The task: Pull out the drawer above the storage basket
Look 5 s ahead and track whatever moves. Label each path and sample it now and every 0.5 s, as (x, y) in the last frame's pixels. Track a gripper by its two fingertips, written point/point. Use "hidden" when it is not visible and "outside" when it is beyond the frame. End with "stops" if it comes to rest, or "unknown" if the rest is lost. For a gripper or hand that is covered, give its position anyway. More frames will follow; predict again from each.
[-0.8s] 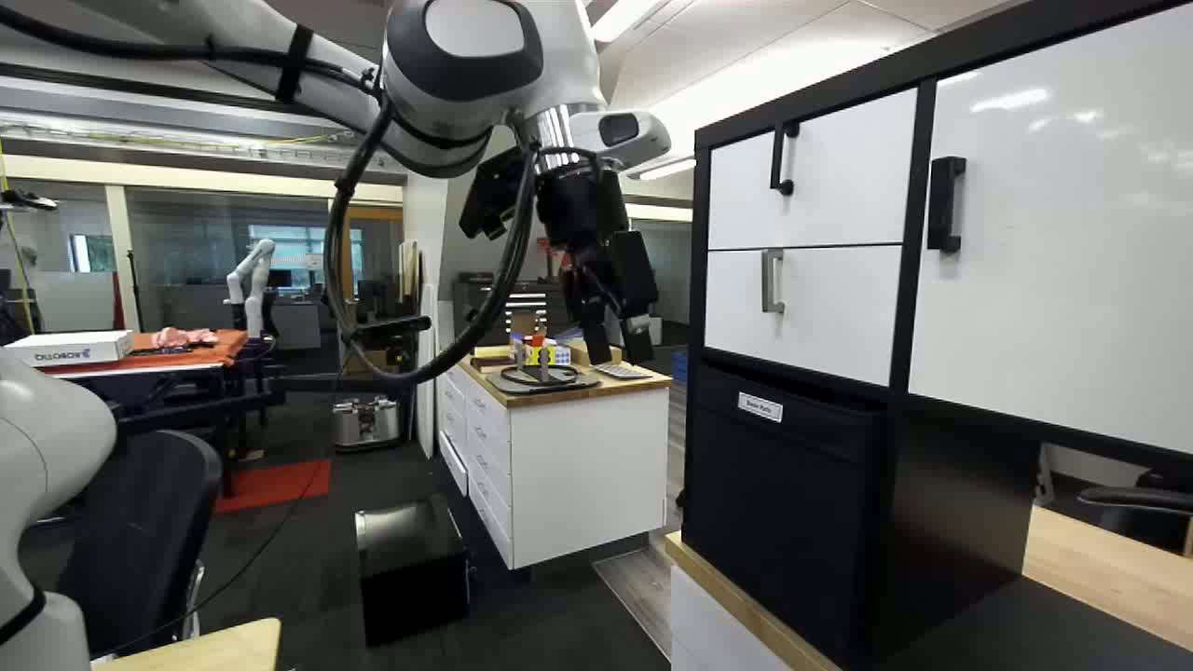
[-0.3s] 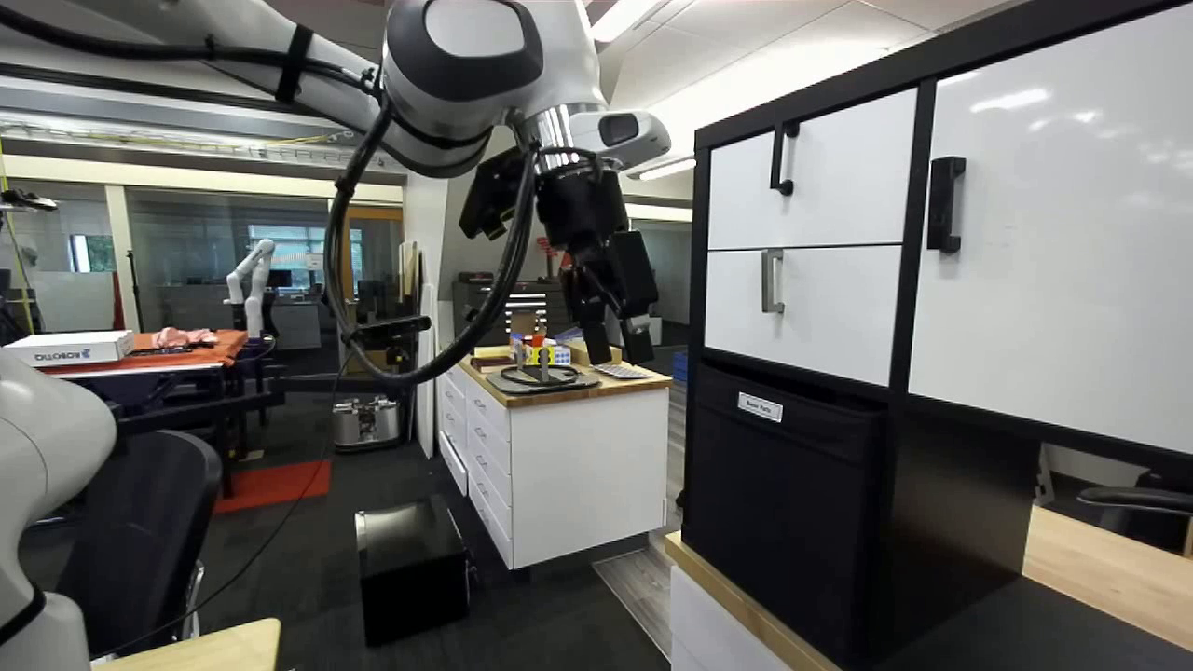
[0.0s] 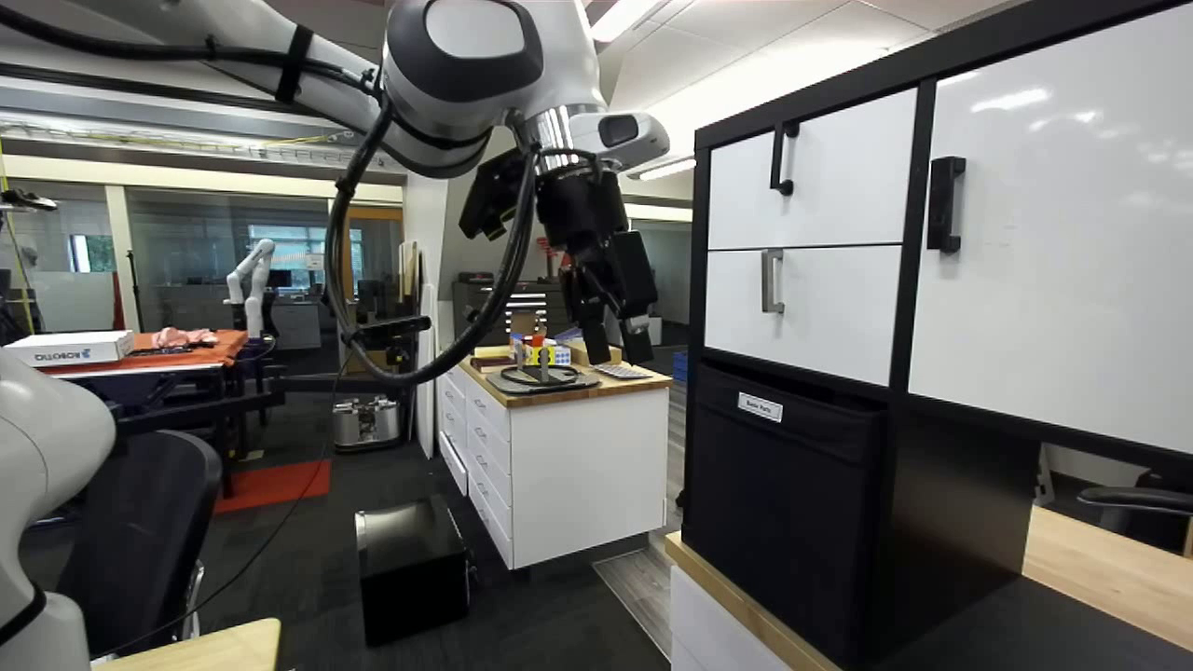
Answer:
gripper: (643, 362)/(605, 363) (640, 353)/(601, 353) (684, 316)/(640, 320) (727, 297)/(679, 303) (757, 288)/(709, 291) (777, 281)/(729, 281) (782, 278)/(734, 277) (783, 278)/(744, 279) (781, 276)/(767, 276) (781, 275)/(773, 276) (771, 275)/(762, 275)

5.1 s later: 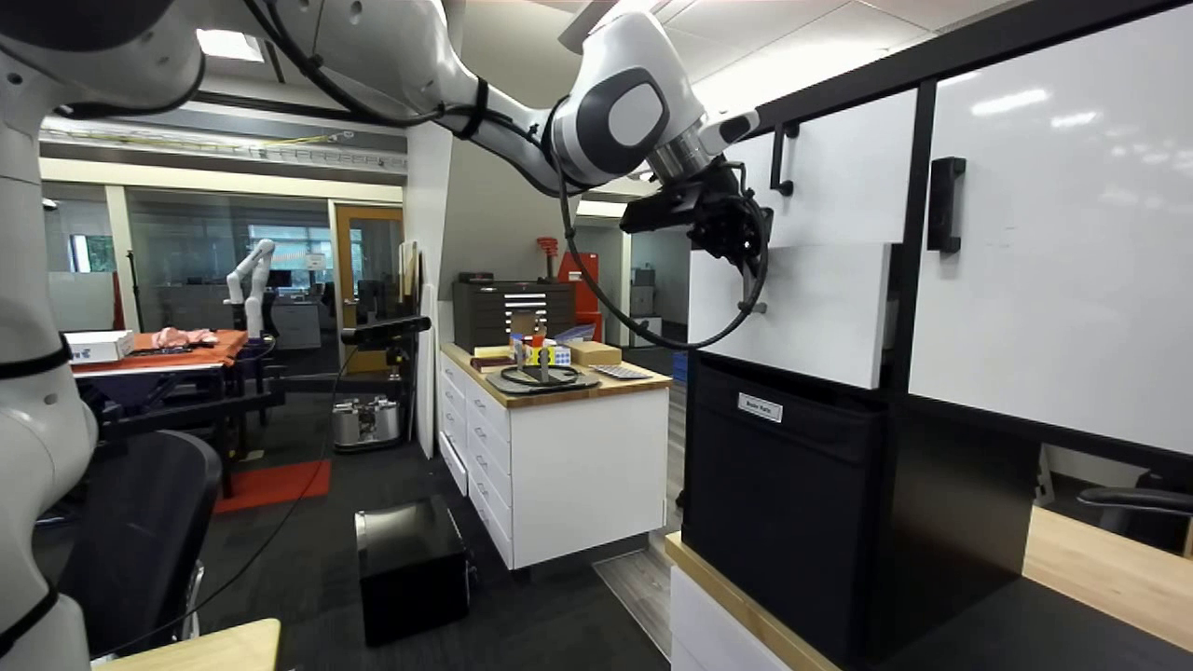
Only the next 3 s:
white drawer with silver handle: (790, 309) (774, 311) (757, 313) (749, 315) stops
gripper: (764, 274)/(755, 275) (731, 274)/(723, 274) (698, 275)/(690, 276) (679, 281)/(670, 281) (675, 358)/(644, 354) (637, 377)/(592, 371) (611, 371)/(568, 367)

